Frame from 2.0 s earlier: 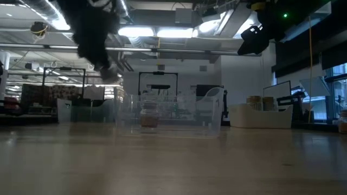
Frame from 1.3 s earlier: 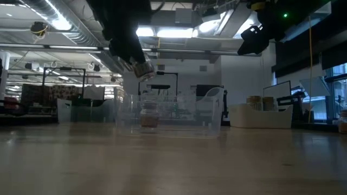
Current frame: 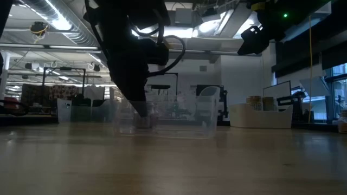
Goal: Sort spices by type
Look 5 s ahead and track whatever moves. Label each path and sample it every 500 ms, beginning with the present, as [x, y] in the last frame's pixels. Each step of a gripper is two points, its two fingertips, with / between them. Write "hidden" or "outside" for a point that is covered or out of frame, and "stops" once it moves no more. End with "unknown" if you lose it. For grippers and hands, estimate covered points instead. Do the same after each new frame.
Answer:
glass jar of orange spice: [346, 121] [346, 121] [346, 121] [346, 121] [346, 121] [346, 121] [346, 121] [345, 121] [339, 119] [333, 117] [331, 118]
robot's left gripper: [144, 115]/[144, 116] [146, 91]/[145, 87] [143, 67]/[140, 65] [156, 56]/[157, 50] [157, 54]/[158, 49] [156, 56]/[157, 52] stops
robot's right gripper: [238, 53]/[251, 44] [239, 57]/[251, 47] [246, 75]/[254, 69] [268, 79]/[270, 69] [303, 89]/[294, 84] [332, 98]/[313, 96] [346, 107]/[323, 104] outside/[333, 113] outside/[341, 117] outside/[339, 115] [345, 110]/[332, 110]

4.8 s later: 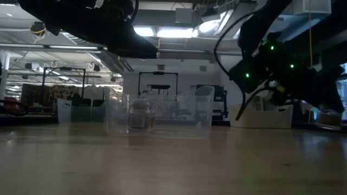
glass jar of orange spice: [330, 116] [331, 120] [327, 121] [318, 121] [318, 121] [318, 121] [318, 121] [318, 121] [312, 115] [301, 104] [258, 70]
robot's left gripper: [156, 56]/[157, 52] [156, 56]/[157, 52] [156, 56]/[157, 51] [156, 57]/[157, 53] [156, 57]/[157, 52] [158, 51]/[159, 46] [158, 53]/[160, 46] [158, 53]/[160, 46] [157, 53]/[160, 46] [157, 53]/[160, 46] [147, 74]/[149, 68]
robot's right gripper: [343, 112]/[331, 111] outside/[335, 118] [346, 122]/[330, 121] [338, 88]/[320, 90] [311, 84]/[302, 87] [303, 83]/[296, 86] [305, 85]/[294, 86] [312, 91]/[299, 93] [321, 117]/[307, 117] [315, 119]/[308, 118] [257, 62]/[255, 68]

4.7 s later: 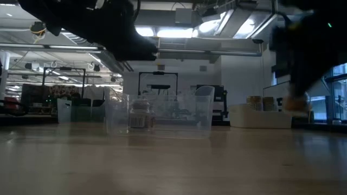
glass spice jar with barcode label: [139, 115] [139, 115] [139, 115] [139, 115] [144, 115] [148, 115] stops
glass jar of orange spice: [297, 100] [234, 54] [205, 75] [189, 103] [190, 114] stops
clear plastic bin: [159, 114] [159, 114] [159, 114] [159, 114] [164, 115] [169, 115] stops
robot's left gripper: [155, 58]/[158, 52] [145, 74]/[146, 68] [144, 73]/[145, 68] [143, 74]/[144, 69] [143, 74]/[144, 69] [143, 74]/[144, 69] [145, 71]/[147, 65] [149, 66]/[151, 59] [151, 46]/[150, 31] [161, 61]/[162, 47] [161, 65]/[162, 51]
robot's right gripper: [295, 98]/[290, 100] [235, 48]/[233, 55] [194, 61]/[196, 65] [186, 99]/[188, 100] [187, 115]/[189, 114] [192, 82]/[192, 87] [241, 41]/[233, 52] [345, 12]/[307, 38] outside outside outside

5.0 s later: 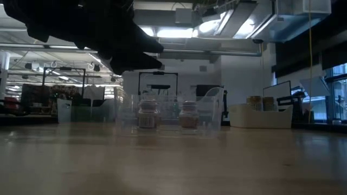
robot's left gripper: [161, 65]/[162, 51] [161, 65]/[162, 51] [161, 65]/[162, 51] [161, 65]/[162, 51] [160, 66]/[161, 52] [159, 67]/[160, 54] [159, 67]/[159, 54] [159, 67]/[159, 54] [159, 67]/[160, 54] [159, 66]/[160, 54] [161, 57]/[162, 44]
robot's right gripper: outside outside outside outside outside outside outside outside outside outside [280, 87]/[282, 89]

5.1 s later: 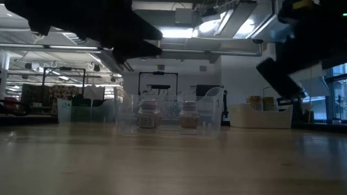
dark rectangular spice tin: [280, 79] [258, 90] [248, 112] [248, 114] [245, 114] [245, 114] [245, 114] [247, 115] [249, 115] [245, 93] [209, 55]
robot's left gripper: [161, 51]/[162, 38] [164, 46]/[166, 36] [164, 49]/[167, 40] [164, 49]/[167, 39] [172, 52]/[177, 42] [217, 63]/[230, 56] [239, 78]/[254, 71] [240, 98]/[256, 93] [247, 107]/[258, 105] [251, 83]/[259, 80] [208, 44]/[214, 43]
robot's right gripper: [266, 79]/[270, 79] [244, 87]/[256, 86] [235, 109]/[247, 108] [233, 110]/[249, 108] [253, 84]/[258, 85] [273, 71]/[271, 74] [277, 68]/[275, 71] [280, 75]/[279, 77] stops

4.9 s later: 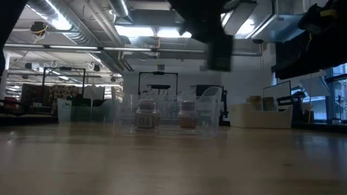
dark rectangular spice tin: [220, 53] [167, 64] [114, 75] [100, 86] [97, 96] [93, 104] [90, 108] stops
robot's left gripper: [221, 46]/[227, 45] [158, 47]/[163, 47] [111, 66]/[116, 67] [96, 82]/[101, 84] [98, 88]/[103, 89] [92, 98]/[98, 99] [89, 101]/[98, 102] [103, 81]/[112, 80] [132, 59]/[136, 51] [151, 64]/[152, 53] [154, 63]/[154, 47]
robot's right gripper: [281, 76]/[279, 78] [281, 76]/[279, 78] [279, 74]/[278, 76] [279, 74]/[278, 76] [279, 74]/[278, 76] [279, 74]/[278, 76] [279, 74]/[278, 76] [282, 76]/[280, 79] [280, 63]/[276, 73] outside/[272, 23] outside

